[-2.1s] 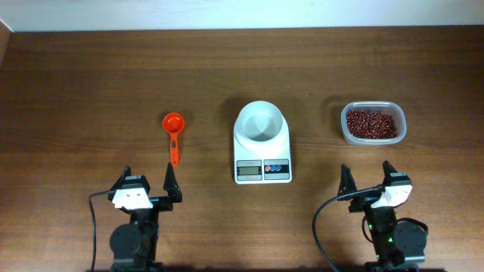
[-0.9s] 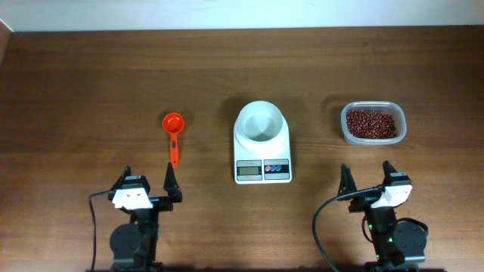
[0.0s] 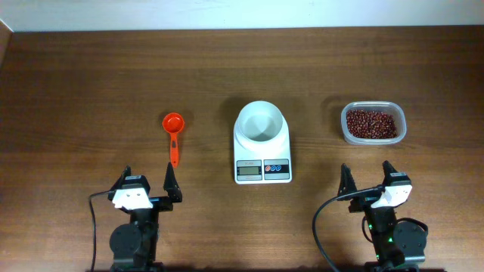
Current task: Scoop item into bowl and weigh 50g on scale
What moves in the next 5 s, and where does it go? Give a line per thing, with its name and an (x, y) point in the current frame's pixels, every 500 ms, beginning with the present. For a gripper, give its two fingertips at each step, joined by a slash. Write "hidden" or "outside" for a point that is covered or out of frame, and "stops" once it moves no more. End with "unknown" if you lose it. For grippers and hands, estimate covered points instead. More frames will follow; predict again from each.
robot's left gripper: (130, 168)/(169, 164) (130, 168)/(169, 164) (130, 168)/(169, 164) (130, 168)/(169, 164) (130, 168)/(169, 164) (130, 168)/(169, 164) (122, 169)/(166, 168) (131, 145)/(172, 141) (164, 155)/(172, 153) (161, 149)/(193, 146) (171, 139)/(185, 138)

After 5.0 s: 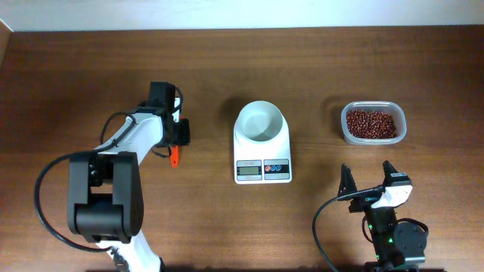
orange measuring scoop: (174, 134) (175, 130) (181, 122) (187, 113) (191, 114) (203, 122) (215, 124) (221, 125) (267, 113) (348, 108) (380, 117)
robot's left gripper: (171, 139)/(185, 138) (175, 136)/(182, 136) (177, 123)/(182, 121) (190, 121)/(193, 116) (190, 115)/(193, 111) (208, 127)/(210, 122) (222, 132)/(224, 127) (229, 134)/(232, 129) (209, 145)/(229, 114) (200, 124)/(229, 114) (198, 126)/(229, 116)
robot's right gripper: (344, 165)/(383, 163) (344, 165)/(383, 163) (344, 165)/(383, 163) (347, 164)/(386, 163) (362, 143)/(408, 139) (265, 133)/(279, 130) (227, 141)/(240, 141) (231, 138)/(235, 138) (255, 136)/(255, 136) (381, 107)/(381, 107) (388, 120)/(388, 120)

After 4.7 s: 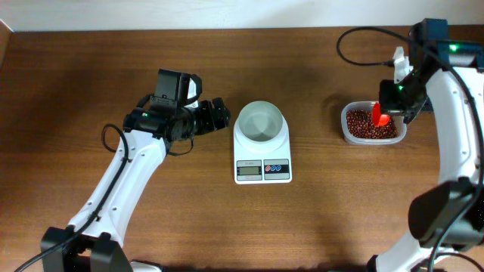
orange measuring scoop: (382, 110) (378, 121) stops
robot's left gripper: (200, 124)/(229, 114) (196, 126)/(229, 115) (196, 126)/(229, 115) (210, 121)/(210, 121) (248, 155)/(248, 155) (268, 156)/(268, 156) (274, 167)/(274, 167) (271, 166)/(271, 166) (269, 162)/(269, 162) stops
robot's right gripper: (390, 113)/(390, 113) (385, 122)/(386, 122) (366, 116)/(402, 115) (364, 108)/(402, 108) stops

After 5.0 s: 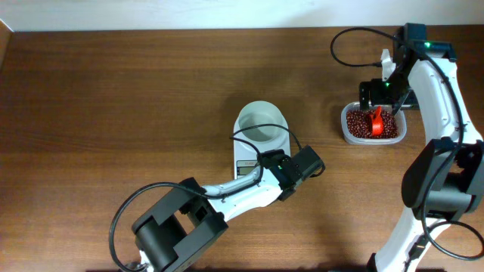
robot's left gripper: (269, 162)/(269, 162) (268, 163)/(268, 163) (267, 165)/(267, 165) (266, 169)/(266, 169) (268, 173)/(268, 173) (267, 160)/(267, 160) (271, 155)/(271, 155) (267, 122)/(267, 122) (194, 111)/(194, 111) (223, 148)/(223, 148) (224, 167)/(264, 176)

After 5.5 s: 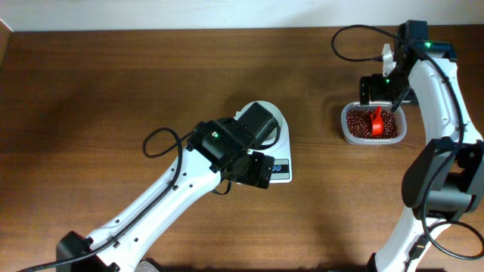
robot's left gripper: (223, 167)/(263, 175) (223, 166)/(263, 175) (223, 166)/(263, 175) (223, 159)/(263, 168) stops
robot's right gripper: (364, 102)/(402, 101) (362, 113)/(400, 114) (362, 113)/(400, 114) (362, 113)/(400, 114) (362, 113)/(400, 114) (362, 113)/(400, 114) (362, 113)/(400, 114) (362, 115)/(389, 118) (362, 117)/(386, 119) (369, 116)/(393, 115) (375, 115)/(391, 117)

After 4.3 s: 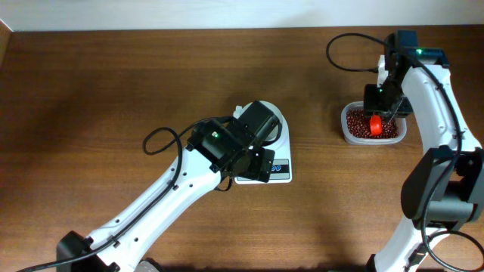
orange measuring scoop: (376, 121) (378, 121) (379, 122) (382, 122) (385, 122) (383, 123) (380, 124) (388, 123) (396, 117) (397, 102) (370, 90)
robot's right gripper: (368, 114)/(387, 115) (374, 116)/(406, 118) (377, 117)/(388, 117) (383, 119)/(383, 119) (392, 114)/(392, 114) (376, 122)/(376, 122) (378, 124)/(378, 124) (401, 127)/(401, 127) (406, 121)/(406, 121) (406, 106)/(406, 106) (402, 94)/(402, 94)

